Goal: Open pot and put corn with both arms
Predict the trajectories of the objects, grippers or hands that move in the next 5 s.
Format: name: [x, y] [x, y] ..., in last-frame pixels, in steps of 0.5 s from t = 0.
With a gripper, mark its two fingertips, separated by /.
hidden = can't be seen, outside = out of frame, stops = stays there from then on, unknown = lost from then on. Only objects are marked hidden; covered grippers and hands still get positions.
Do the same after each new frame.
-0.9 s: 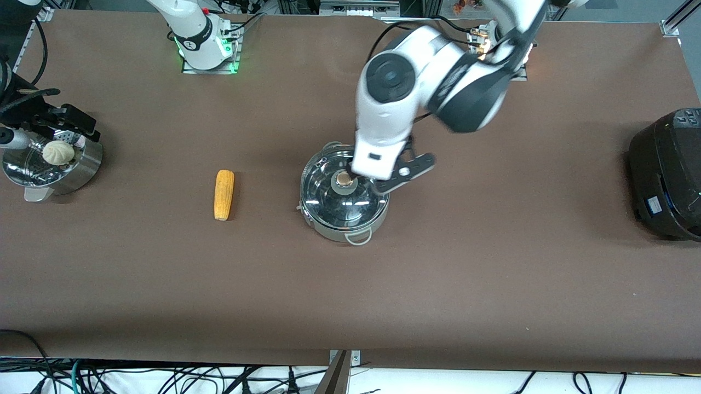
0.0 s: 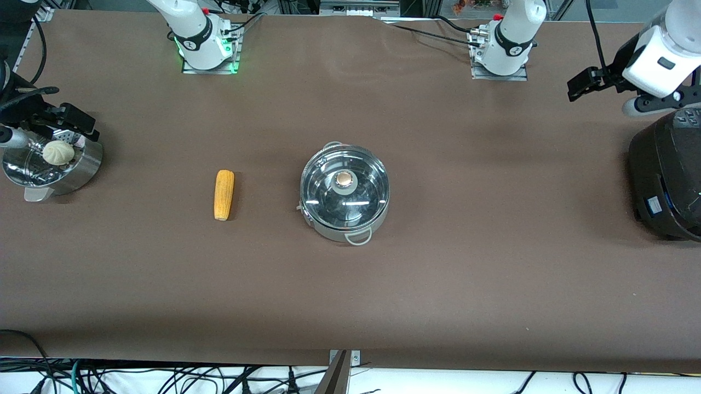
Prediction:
yellow corn cob: [223, 195] [223, 195] [223, 195] [223, 195] [223, 195] [223, 196] [217, 201] [201, 197] [197, 189] [222, 182] [246, 175]
glass pot lid with knob: [345, 186] [345, 186] [345, 186] [345, 186] [345, 186] [345, 186] [345, 186] [345, 186] [353, 185] [380, 180] [406, 174]
robot's left gripper: [570, 97]/[614, 88] [567, 105]/[609, 99] [575, 109]/[616, 103] [580, 116]/[621, 109] [553, 118]/[591, 120] [422, 152]/[458, 147] [350, 179]/[382, 165] [330, 189]/[360, 174] [330, 189]/[359, 176] [335, 185]/[351, 178] [353, 180]/[370, 173]
robot's right gripper: [54, 136]/[96, 138] [55, 135]/[97, 137] [100, 137]/[139, 136] [166, 161]/[200, 162] [200, 185]/[229, 187] [215, 191]/[232, 192] [213, 200]/[227, 201] [193, 198]/[210, 199] [187, 183]/[200, 183] [224, 169]/[237, 170] [244, 167]/[257, 168]

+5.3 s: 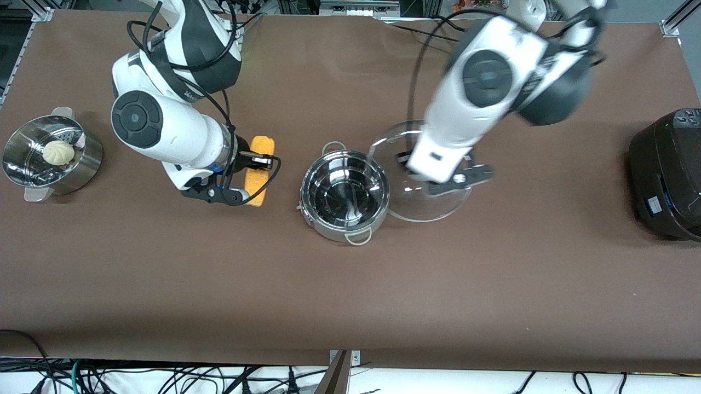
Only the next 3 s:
yellow corn cob: [259, 171] [325, 178] [348, 188] [349, 194] stops
glass pot lid with knob: [421, 172] [512, 158] [502, 175] [493, 176] stops
robot's left gripper: [410, 169]/[430, 164] [509, 157]/[527, 156] [492, 170]/[507, 170] [489, 174]/[503, 173] [505, 170]/[533, 168] [558, 135]/[599, 134] [556, 137]/[598, 136]
robot's right gripper: [255, 165]/[267, 167] [323, 173]/[333, 174] [341, 183]/[353, 184] [324, 187]/[354, 188] [229, 193]/[265, 200] [103, 183]/[143, 189] [68, 142]/[110, 145]

